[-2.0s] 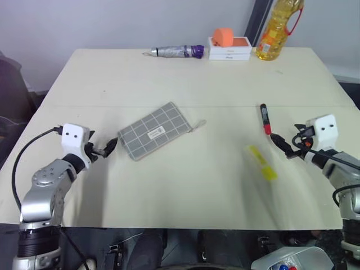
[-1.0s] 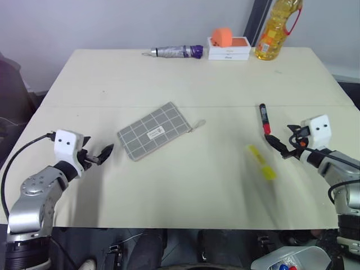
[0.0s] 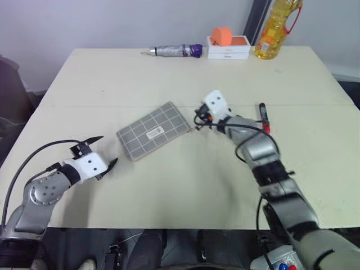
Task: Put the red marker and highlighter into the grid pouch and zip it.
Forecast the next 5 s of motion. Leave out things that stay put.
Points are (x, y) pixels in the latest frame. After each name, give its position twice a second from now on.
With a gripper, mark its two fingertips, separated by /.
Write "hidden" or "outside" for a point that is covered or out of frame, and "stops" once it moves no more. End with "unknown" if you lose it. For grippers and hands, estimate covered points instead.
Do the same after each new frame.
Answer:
grey grid pouch: (154, 131) (155, 130) (149, 133) (149, 129) (162, 118) (169, 117) (175, 120) (182, 121) (178, 118) stops
black marker with red cap: (264, 119) (264, 119) (263, 118) (260, 116) (260, 116) (260, 116) (260, 116) (260, 116) hidden hidden (254, 105)
left gripper: (118, 157)/(103, 136) (132, 155)/(123, 130) (138, 155)/(135, 137) (143, 146)/(143, 140) (151, 129)/(149, 126) (156, 127)/(154, 124) (160, 129)/(158, 127) (166, 127)/(163, 125) (168, 128)/(166, 125) (171, 130)/(169, 128) (173, 131)/(170, 128)
right gripper: (195, 127)/(206, 114) (184, 129)/(195, 115) (179, 132)/(191, 118) (181, 129)/(194, 114) (192, 115)/(208, 99) (184, 119)/(195, 108) (172, 129)/(175, 125) (161, 134)/(163, 131) (205, 125)/(218, 113) (243, 117)/(255, 110) (257, 114)/(261, 111)

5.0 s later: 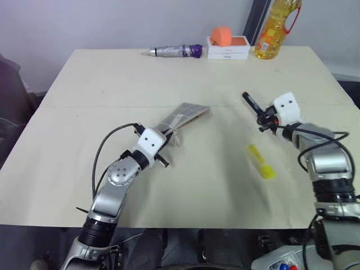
grey grid pouch: (180, 118) (181, 120) (181, 122) (188, 126) (190, 122) (193, 116) (195, 118) (196, 119) (197, 121) (198, 122) (200, 127)
black marker with red cap: (254, 105) (234, 112) (221, 125) (208, 130) (203, 123) (200, 115) (201, 117) (203, 119) (204, 121) (205, 122) hidden
yellow highlighter: (260, 161) (260, 161) (260, 161) (261, 162) (262, 162) (263, 163) (249, 152) (235, 141) (222, 132) (224, 133) (228, 133)
left gripper: (173, 131)/(170, 128) (174, 133)/(171, 131) (176, 136)/(173, 134) (180, 139)/(177, 136) (181, 135)/(178, 132) (184, 128)/(181, 125) (185, 130)/(181, 127) (185, 132)/(182, 129) (186, 133)/(183, 130) (187, 134)/(184, 131) (190, 141)/(187, 138)
right gripper: (257, 114)/(261, 111) (239, 119)/(243, 115) (227, 130)/(230, 125) (220, 138)/(225, 129) (230, 140)/(239, 126) (248, 155)/(262, 140) (239, 149)/(250, 136) (230, 144)/(238, 132) (222, 140)/(226, 129) (224, 141)/(228, 130) (229, 141)/(233, 130)

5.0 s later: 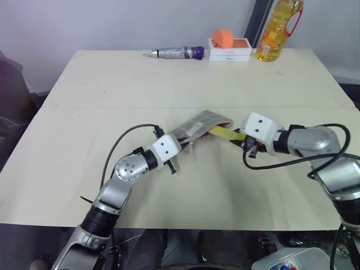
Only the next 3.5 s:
grey grid pouch: (200, 127) (202, 124) (205, 125) (201, 103) (196, 100) (194, 110) (198, 117) (209, 130)
yellow highlighter: (228, 133) (214, 134) (211, 128) (207, 94) hidden hidden hidden hidden
left gripper: (190, 141)/(187, 138) (194, 147)/(193, 143) (192, 139)/(189, 136) (191, 112)/(188, 109) (188, 108)/(185, 106) (188, 115)/(185, 113) (187, 125)/(184, 124) (171, 143)/(154, 132)
right gripper: (229, 141)/(233, 130) (209, 142)/(214, 132) (208, 140)/(214, 111) (197, 131)/(210, 107) (194, 117)/(207, 102) (211, 100)/(214, 96) (245, 89)/(249, 86) (242, 137)/(258, 116)

